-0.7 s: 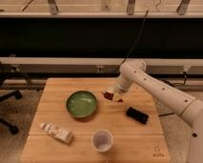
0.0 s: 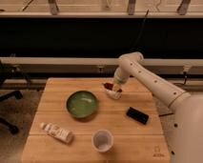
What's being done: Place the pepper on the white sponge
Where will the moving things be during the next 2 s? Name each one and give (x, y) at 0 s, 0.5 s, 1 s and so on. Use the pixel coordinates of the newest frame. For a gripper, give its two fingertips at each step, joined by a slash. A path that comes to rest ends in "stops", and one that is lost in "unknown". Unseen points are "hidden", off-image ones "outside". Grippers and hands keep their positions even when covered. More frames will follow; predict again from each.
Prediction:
robot's right gripper: (113, 89)/(113, 88) (113, 87)/(113, 86) (112, 92)/(112, 84) (113, 96)/(113, 80) (114, 96)/(113, 80)

